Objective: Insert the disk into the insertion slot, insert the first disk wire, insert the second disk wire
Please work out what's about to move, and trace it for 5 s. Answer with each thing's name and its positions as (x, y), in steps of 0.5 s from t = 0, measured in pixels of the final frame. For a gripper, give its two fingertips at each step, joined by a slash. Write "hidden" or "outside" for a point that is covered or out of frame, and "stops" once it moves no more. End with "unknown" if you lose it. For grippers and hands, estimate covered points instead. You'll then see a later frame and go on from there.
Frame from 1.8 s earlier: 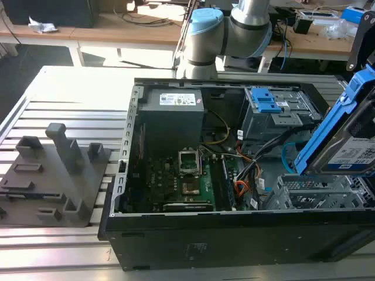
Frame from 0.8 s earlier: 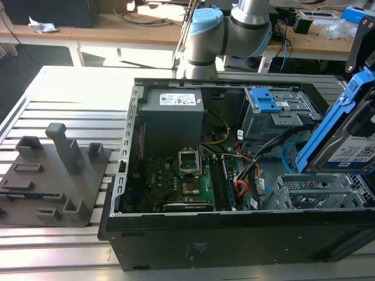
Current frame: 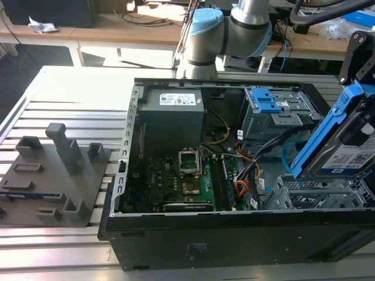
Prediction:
hard disk in blue caddy: (359, 136) (352, 141) (348, 145) (345, 148) (341, 153) (336, 158) (331, 163) (328, 167) (323, 171) (321, 174) (313, 185)
gripper: (338, 123)/(349, 138) (331, 130)/(341, 146) (327, 134)/(337, 149) (326, 138)/(335, 152) (322, 142)/(331, 157) (318, 147)/(326, 162) (314, 152)/(322, 166) (311, 156)/(318, 171) (306, 162)/(313, 177) stops

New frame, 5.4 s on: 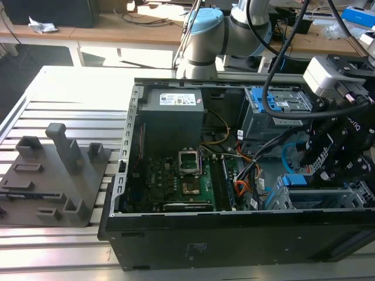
gripper: (305, 162)/(313, 180) (307, 168)/(310, 175) (308, 171)/(308, 171) (308, 171)/(308, 171) (313, 171)/(313, 171) (319, 171)/(319, 172) (319, 176)/(319, 176) (318, 180)/(318, 180) stops

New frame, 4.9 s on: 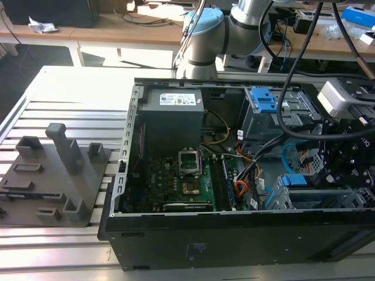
gripper: (319, 182)/(319, 182) (319, 182)/(319, 182) (319, 182)/(319, 182) (317, 177)/(322, 187) (316, 176)/(323, 188) (325, 175)/(332, 188) (333, 175)/(341, 188) (336, 175)/(344, 188) (338, 174)/(346, 186) (344, 168)/(352, 180) (342, 165)/(350, 177)

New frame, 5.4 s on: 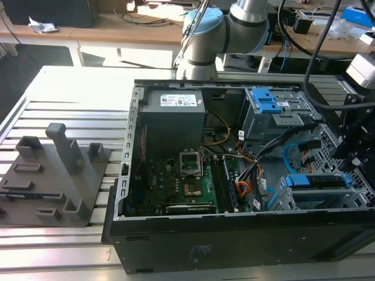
gripper: (336, 155)/(343, 166) (327, 141)/(334, 151) (322, 136)/(328, 146) (320, 137)/(326, 146) (316, 136)/(322, 146) (318, 132)/(325, 142) (315, 132)/(321, 141) (308, 136)/(314, 146) (308, 140)/(315, 149) (308, 141)/(314, 151) (310, 145)/(313, 148)

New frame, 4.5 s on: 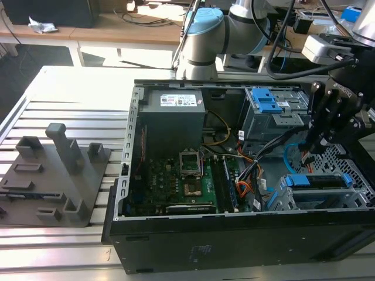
multicolored disk power wire with black connector: (308, 156) (309, 159) (311, 162) (313, 165) (315, 167) (316, 170) stops
gripper: (308, 141)/(314, 151) (310, 145)/(313, 148) (310, 145)/(313, 149) (313, 150)/(316, 154) (319, 160)/(321, 164) (323, 171)/(326, 175) (323, 170)/(326, 174) (322, 168)/(327, 176) (324, 170)/(326, 174) (324, 170)/(326, 174) (327, 170)/(330, 174)

